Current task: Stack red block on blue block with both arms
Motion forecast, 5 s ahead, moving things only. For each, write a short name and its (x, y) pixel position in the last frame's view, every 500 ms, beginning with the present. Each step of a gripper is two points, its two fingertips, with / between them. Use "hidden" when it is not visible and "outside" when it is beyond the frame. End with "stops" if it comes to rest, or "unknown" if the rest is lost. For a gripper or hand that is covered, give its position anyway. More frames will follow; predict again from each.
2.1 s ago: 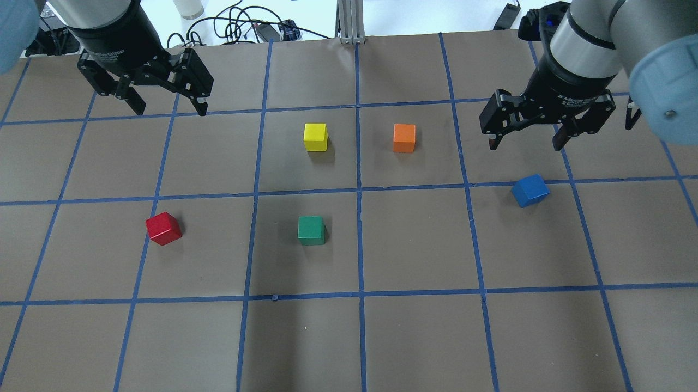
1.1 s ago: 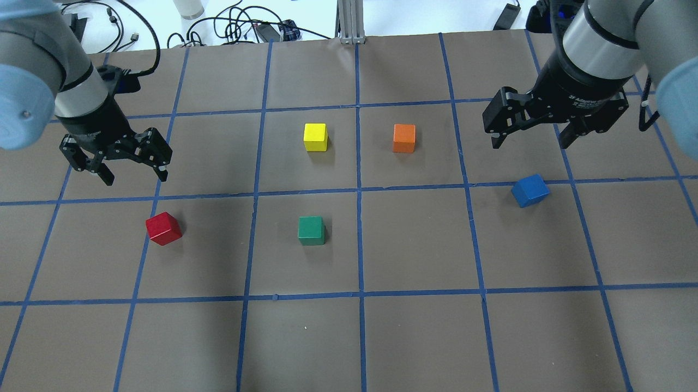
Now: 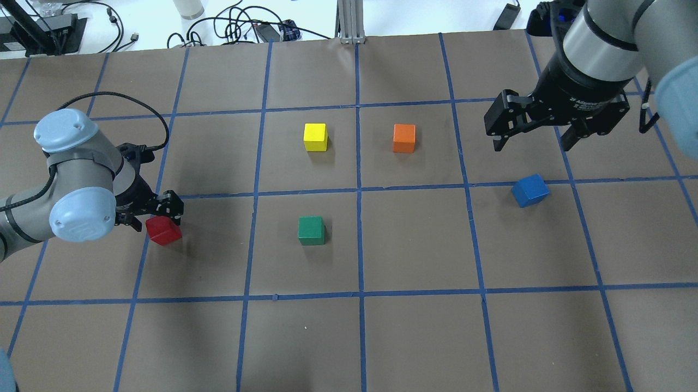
red block: (164, 229) (162, 222) (203, 191) (301, 179) (355, 187) (361, 192) stops
robot's left gripper: (140, 227)/(178, 221) (150, 220)/(173, 218) (190, 185)/(214, 185) (297, 177)/(321, 175) (343, 183)/(365, 182) (341, 183)/(376, 182) (283, 144)/(326, 146) (166, 119)/(215, 125) (143, 123)/(199, 126) (155, 130)/(211, 132) (158, 129)/(214, 131)
robot's right gripper: (499, 146)/(561, 147) (499, 147)/(561, 147) (498, 147)/(559, 147) (499, 147)/(561, 147) (500, 148)/(561, 147) (501, 150)/(562, 146) (500, 149)/(561, 145) (496, 151)/(556, 148) (460, 162)/(516, 161) (392, 164)/(442, 166) (368, 161)/(412, 166)

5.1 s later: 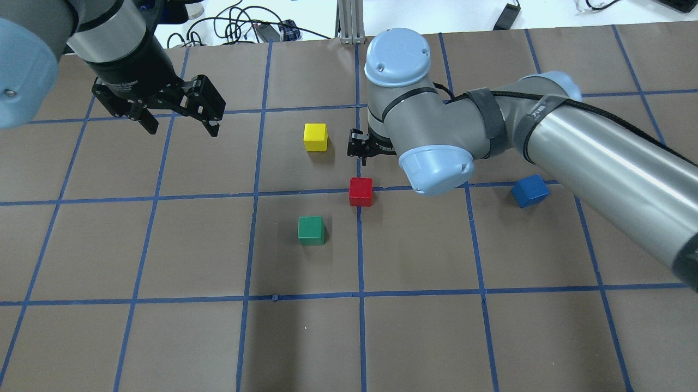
red block: (361, 192) (361, 192) (361, 192) (360, 192) (360, 193) (359, 193) (377, 168) (418, 146) (485, 147) (527, 160) (543, 167)
robot's right gripper: (368, 162)/(411, 167) (359, 170)/(400, 174) (351, 173)/(390, 175) (345, 179)/(384, 181) (343, 185)/(381, 187) (349, 190)/(371, 191) (354, 175)/(377, 176) (405, 140)/(431, 141) (478, 143)/(505, 142) (518, 158)/(544, 156) (530, 165)/(555, 160)

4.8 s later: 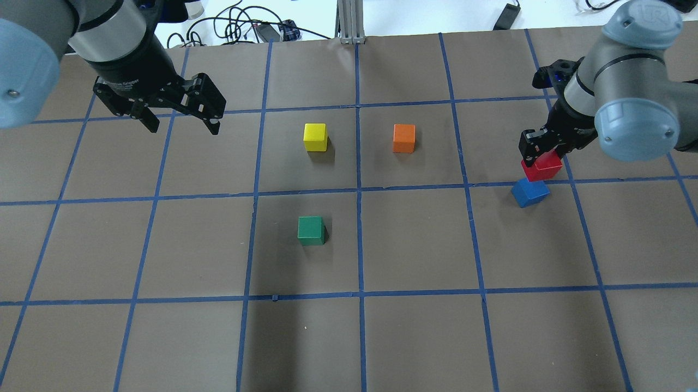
robot's right gripper: (529, 163)/(554, 159) (530, 170)/(554, 165) (530, 172)/(553, 167) (532, 172)/(556, 167) (531, 173)/(555, 168) (530, 175)/(553, 171) (526, 170)/(564, 162) (538, 157)/(585, 152) (524, 151)/(578, 150) (492, 149)/(548, 147) (496, 151)/(555, 148)

